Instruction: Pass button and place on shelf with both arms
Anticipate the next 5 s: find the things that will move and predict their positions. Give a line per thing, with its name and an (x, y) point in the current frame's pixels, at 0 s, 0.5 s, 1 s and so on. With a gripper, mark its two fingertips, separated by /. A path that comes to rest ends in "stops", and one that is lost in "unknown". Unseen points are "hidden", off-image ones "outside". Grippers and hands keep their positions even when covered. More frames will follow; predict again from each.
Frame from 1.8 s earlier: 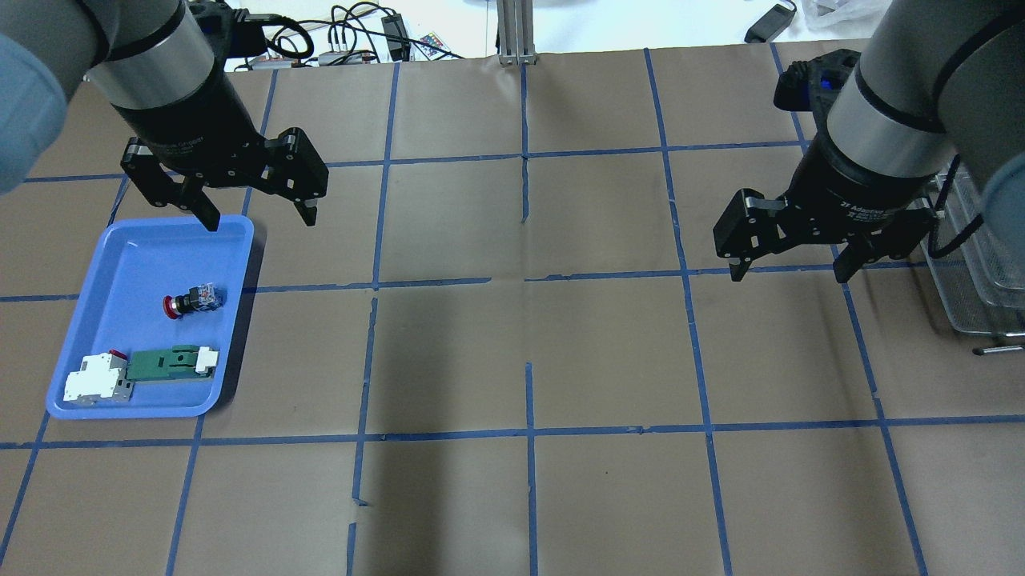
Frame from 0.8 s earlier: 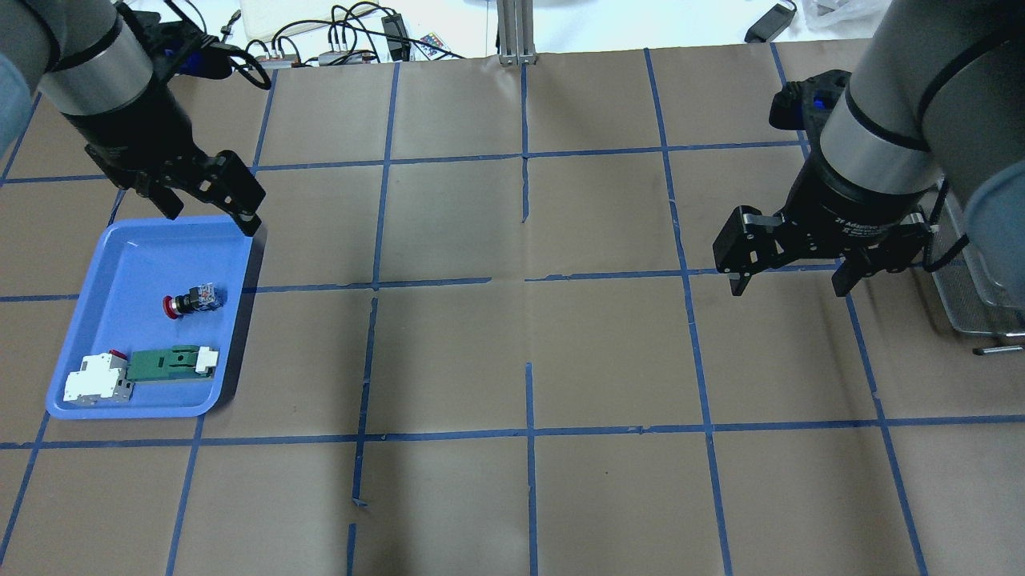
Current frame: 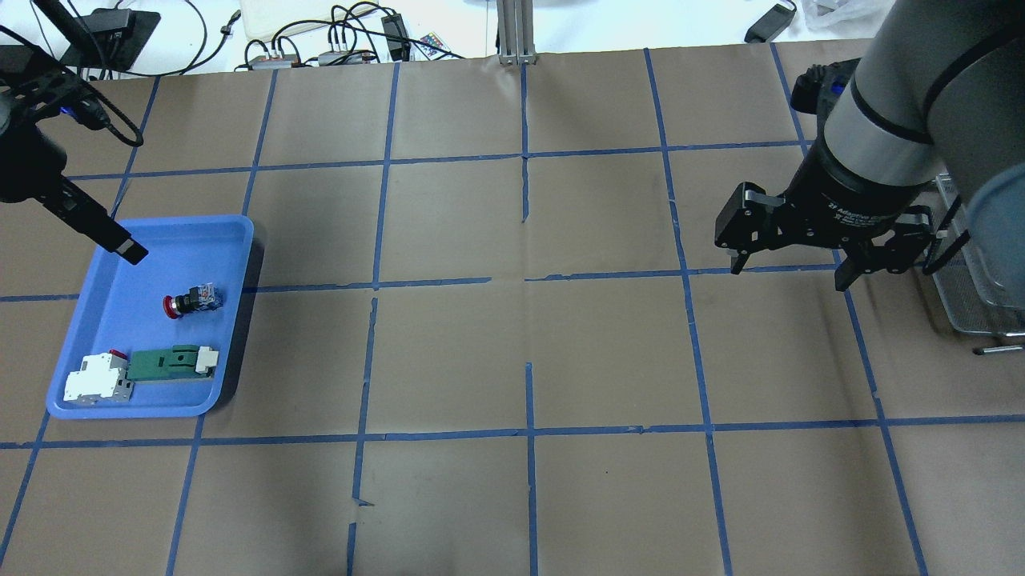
red push button: (192, 301) (192, 301) (192, 301) (192, 301) (192, 300) (191, 300) (190, 297) (195, 278) (237, 236) (337, 192) (418, 158)
robot's left gripper: (103, 226)/(137, 257) (118, 226)/(129, 266) (135, 238)/(136, 279) (156, 247)/(153, 291) (172, 274)/(166, 319) (183, 282)/(175, 324) (185, 292)/(182, 313) (179, 276)/(177, 297) (226, 233)/(224, 255) (314, 187)/(310, 212) (433, 151)/(431, 175)
robot's right gripper: (738, 266)/(834, 282) (733, 269)/(826, 298) (724, 247)/(798, 311) (726, 230)/(788, 299) (730, 241)/(793, 307) (731, 244)/(795, 310) (731, 241)/(794, 307) (737, 214)/(796, 282) (744, 203)/(791, 276) (750, 177)/(792, 254) (741, 163)/(774, 242)

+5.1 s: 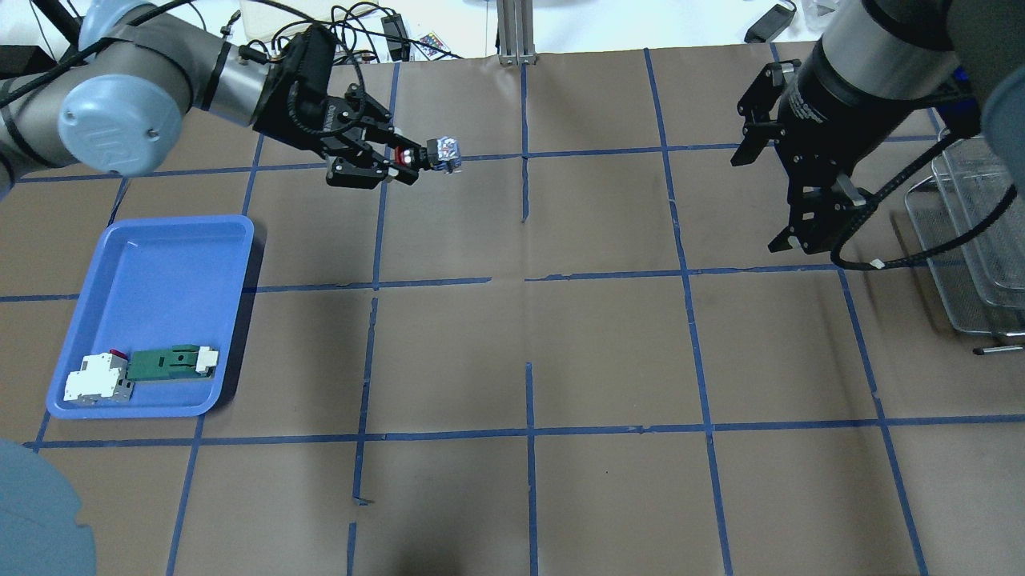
red push button: (426, 155) (517, 145) (569, 138) (582, 141) (586, 142) (587, 142) (586, 145) (585, 151) stops
robot's left gripper: (449, 147)/(448, 172) (527, 140)/(528, 166) (552, 136)/(554, 164) (568, 140)/(569, 169) (569, 141)/(570, 170) (569, 141)/(571, 170) (569, 143)/(571, 172) (571, 145)/(572, 175) stops
robot's right gripper: (737, 157)/(769, 235) (722, 117)/(748, 189) (697, 113)/(714, 182) (651, 107)/(665, 175) (630, 113)/(642, 181) (613, 123)/(624, 190) (597, 133)/(609, 200) (598, 141)/(608, 198) (597, 151)/(603, 188) (602, 151)/(607, 181) (605, 148)/(610, 178)

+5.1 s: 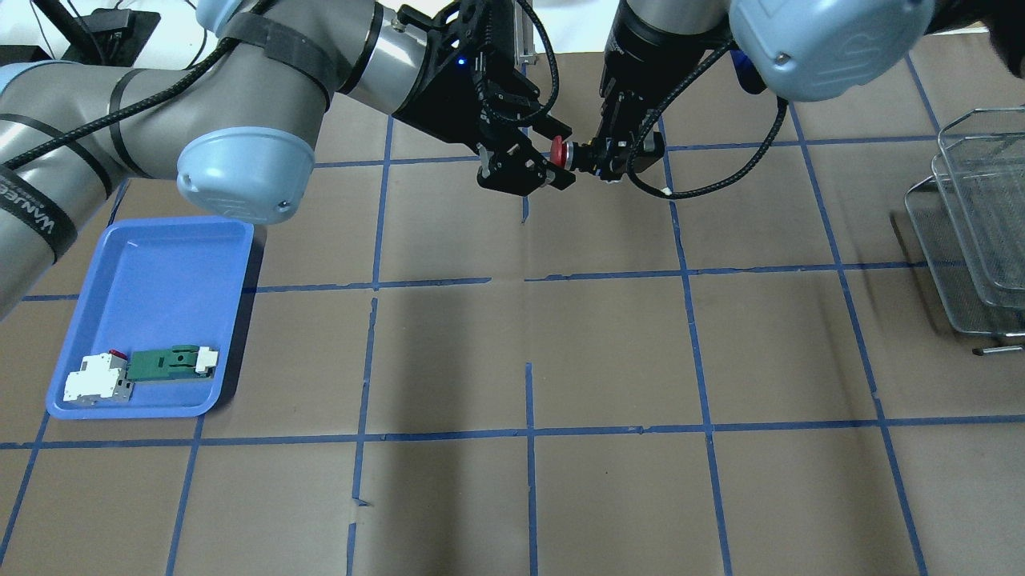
red push button: (589, 155) (598, 152) (670, 135) (797, 120) (926, 129) (1011, 156) (1022, 174) (1016, 168) (1017, 167) (1017, 166) hidden
robot's left gripper: (571, 145)/(573, 180) (542, 113)/(553, 179) (451, 112)/(481, 172) (351, 132)/(405, 183) (319, 138)/(383, 181) (258, 164)/(341, 188) (248, 181)/(338, 181) stops
robot's right gripper: (605, 147)/(610, 177) (609, 146)/(614, 176) (674, 122)/(683, 152) (809, 103)/(829, 130) (959, 111)/(993, 132) outside outside outside (1014, 123)/outside (837, 133)/(929, 143) (733, 217)/(827, 220)

